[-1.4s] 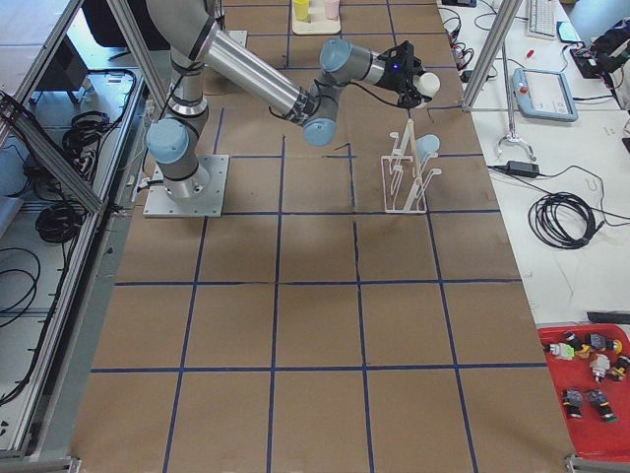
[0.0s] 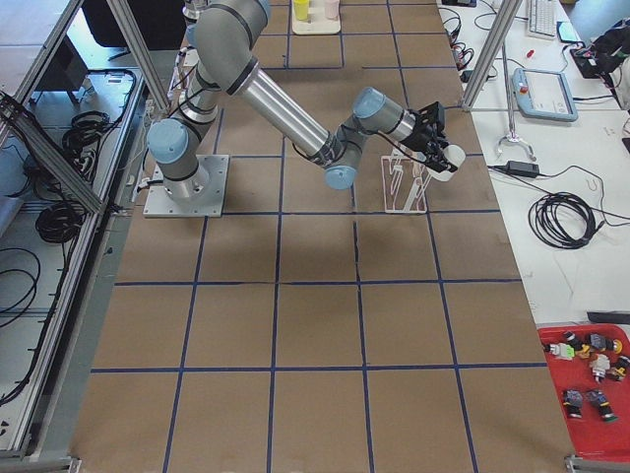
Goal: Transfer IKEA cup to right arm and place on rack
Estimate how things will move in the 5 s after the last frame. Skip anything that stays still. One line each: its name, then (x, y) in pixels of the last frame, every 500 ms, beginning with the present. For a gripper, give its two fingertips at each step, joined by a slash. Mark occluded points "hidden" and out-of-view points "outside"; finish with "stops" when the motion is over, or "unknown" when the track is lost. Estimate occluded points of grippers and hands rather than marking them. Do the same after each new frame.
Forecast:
white cup: (447, 163) (441, 169) (436, 175) stops
robot's right gripper: (456, 153)/(457, 170) (448, 157)/(449, 173) (448, 154)/(448, 172) (447, 145)/(448, 168) (445, 118)/(447, 140) (424, 95)/(427, 116) (399, 75)/(404, 96) (367, 68)/(370, 89) (348, 53)/(350, 74) (343, 51)/(346, 70) (335, 52)/(337, 70)

